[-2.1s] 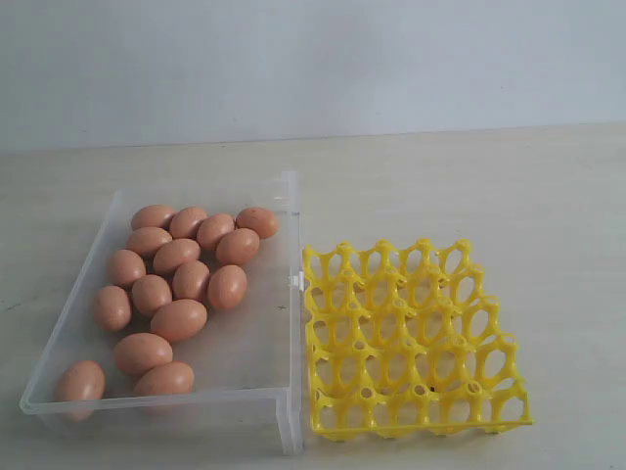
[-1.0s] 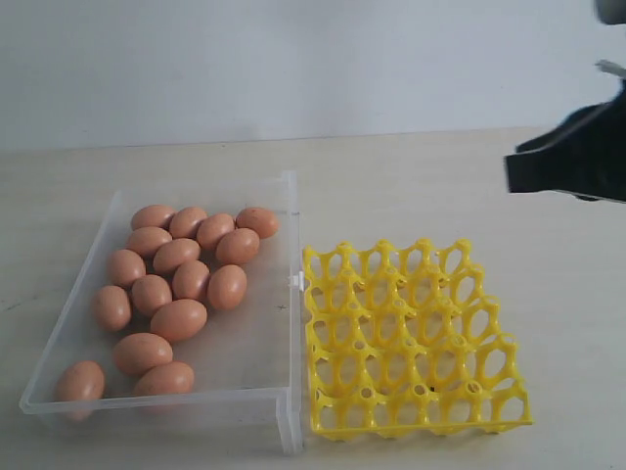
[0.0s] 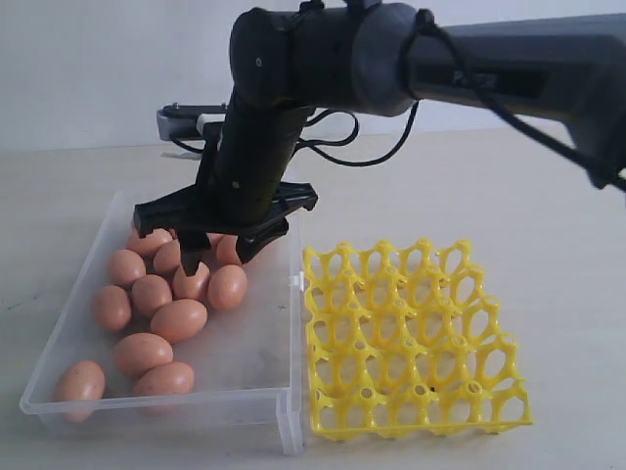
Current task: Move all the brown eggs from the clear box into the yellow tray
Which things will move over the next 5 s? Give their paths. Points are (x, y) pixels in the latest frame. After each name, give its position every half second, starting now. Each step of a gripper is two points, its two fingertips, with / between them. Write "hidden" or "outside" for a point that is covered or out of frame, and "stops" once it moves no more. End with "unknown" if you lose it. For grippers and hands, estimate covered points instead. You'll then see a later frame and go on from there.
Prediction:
brown egg: (227, 287) (227, 287) (229, 282) (221, 212) (252, 184) (314, 213) (334, 227) (332, 226) (331, 224) (329, 233) (329, 242)
robot's right gripper: (185, 267)/(240, 256) (197, 277)/(247, 265) (209, 294)/(253, 280) (191, 253)/(231, 239) (288, 196)/(326, 179) (322, 234)/(356, 218) (316, 247)/(349, 229) (315, 264)/(347, 245) (314, 245)/(347, 225) (314, 254)/(349, 237) (311, 262)/(346, 245)

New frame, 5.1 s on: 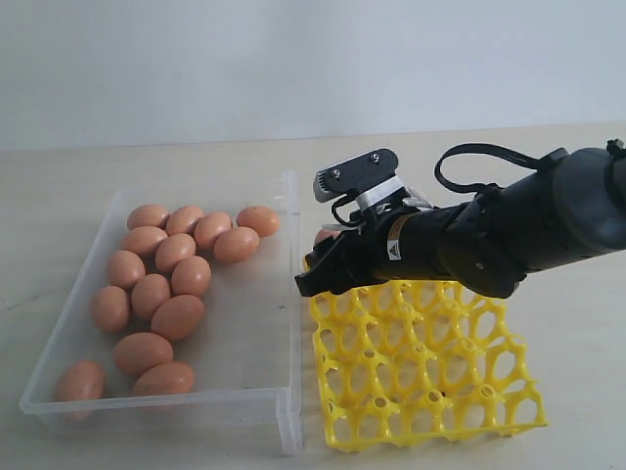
brown egg: (330, 244) (329, 250) (328, 257) (327, 263) stops
brown egg: (177, 317) (177, 317) (177, 317) (177, 317) (192, 313) (201, 297) (266, 244) (349, 222) (374, 238) (372, 249) (372, 255)
brown egg: (143, 353) (143, 353) (143, 353) (143, 353) (144, 351) (150, 338) (155, 333) (158, 329) stops
brown egg: (163, 384) (163, 384) (163, 384) (163, 384) (163, 382) (160, 377) (158, 373) (158, 366) (158, 362) stops
robot's right gripper: (309, 263)/(348, 244) (327, 225)/(356, 210) (200, 240)/(209, 235) (160, 306)/(223, 290) (160, 316)/(222, 308) (164, 310)/(215, 302) (232, 229)/(273, 201) (344, 221)/(389, 197) (341, 235)/(385, 214) (341, 245)/(384, 225) (348, 258)/(391, 233)

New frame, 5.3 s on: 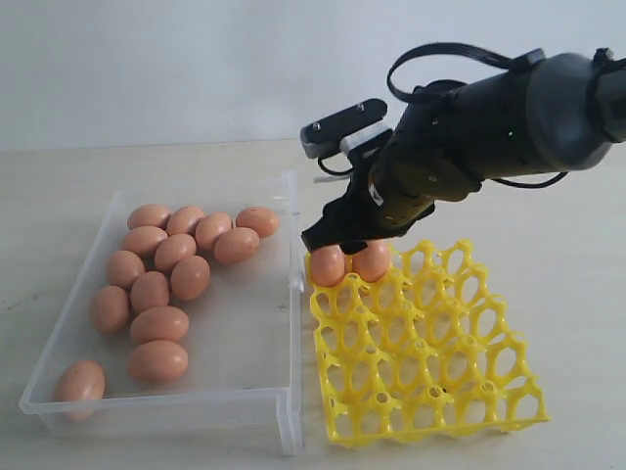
brown egg: (372, 259) (372, 259) (372, 259) (372, 259) (372, 259) (372, 259) (371, 259) (371, 259) (367, 260) (361, 263) (360, 264)
brown egg: (159, 325) (158, 327) (156, 330) (153, 331) (148, 330) (201, 306) (294, 266) (387, 226) (402, 232) (401, 246) (403, 255)
brown egg: (158, 361) (159, 365) (160, 370) (165, 372) (176, 371) (173, 376) (162, 383) (150, 391) (148, 393) stops
robot's right gripper: (339, 237)/(385, 214) (172, 281)/(219, 246) (125, 338)/(165, 297) (148, 354)/(176, 319) (129, 353)/(167, 307) (139, 268)/(175, 237) (359, 206)/(397, 190) (385, 224)/(423, 214) (381, 242)/(418, 231) (372, 244)/(413, 233) (366, 205)/(399, 193)

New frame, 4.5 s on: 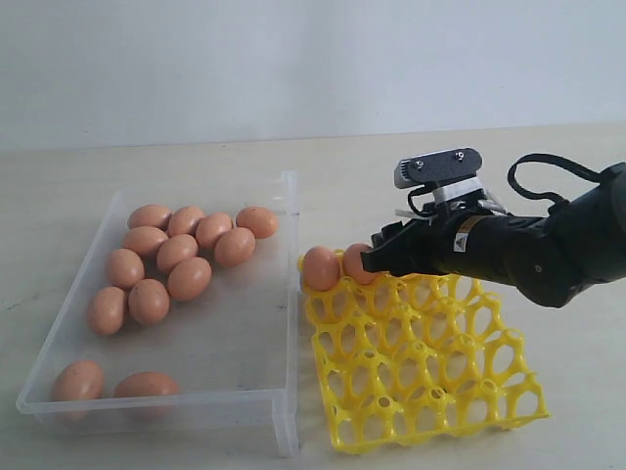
brown egg: (189, 278) (189, 278) (189, 278) (189, 278) (210, 243) (231, 209) hidden hidden hidden hidden (448, 253)
robot's right gripper: (372, 244)/(413, 233) (366, 205)/(399, 193) (202, 235)/(206, 232) (167, 260)/(222, 256) (160, 275)/(214, 274) (190, 229)/(230, 216) (389, 206)/(428, 194) (427, 223)/(466, 213) (417, 230)/(455, 219) (416, 218)/(462, 204) (300, 151)/(300, 151)

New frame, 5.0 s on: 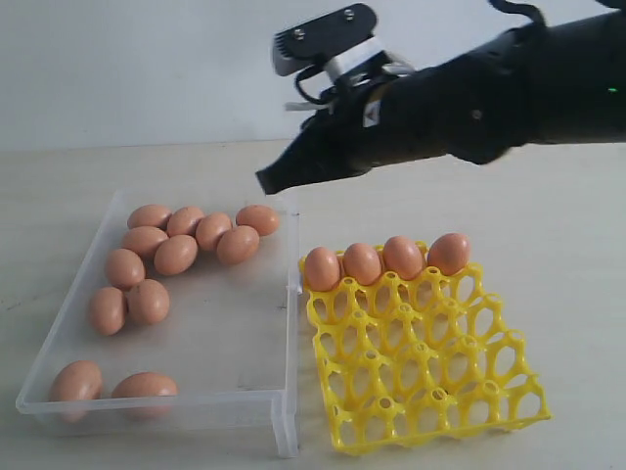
brown egg: (149, 302) (149, 302) (149, 302) (149, 262) (150, 213) hidden hidden hidden (330, 299) stops
brown egg: (145, 394) (145, 394) (145, 394) (138, 388) (130, 381) (125, 357) (121, 334) stops
robot's right gripper: (300, 151)/(300, 151) (182, 260)/(185, 258) (114, 301)/(159, 279) (119, 306)/(162, 285) (116, 258)/(157, 236) (272, 244)/(311, 218) (308, 289)/(345, 265) (302, 291)/(347, 260) (248, 219)/(250, 218) (107, 286)/(141, 273) (102, 323)/(164, 309)

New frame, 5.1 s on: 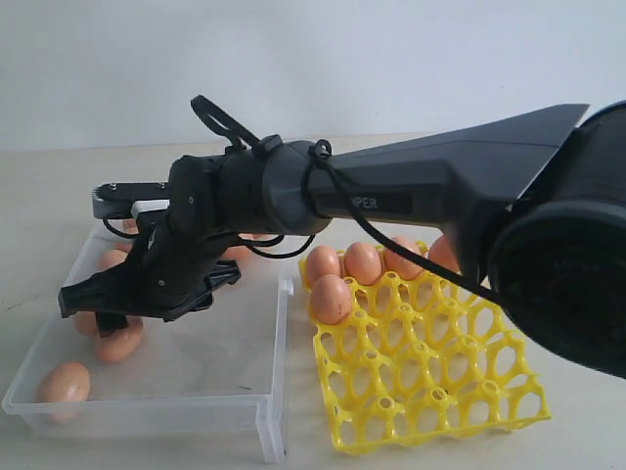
brown egg: (330, 299) (330, 299) (330, 299) (330, 299) (328, 297) (322, 293) (316, 296) stops
brown egg: (118, 338) (125, 331) hidden hidden hidden hidden (364, 291) stops
brown egg: (97, 312) (97, 311) (97, 311) (98, 311) (98, 311) (98, 311) (98, 311) (98, 311) (98, 311) (102, 307) (108, 301)
robot's right gripper: (103, 328)/(165, 315) (94, 333)/(148, 323) (130, 288)/(178, 264) (235, 237)/(279, 210) (329, 258)/(371, 233) (346, 286)/(384, 257) (324, 233)/(370, 198) (183, 201)/(194, 195) (74, 273)/(134, 266) (64, 294)/(124, 289) (67, 306)/(119, 301)

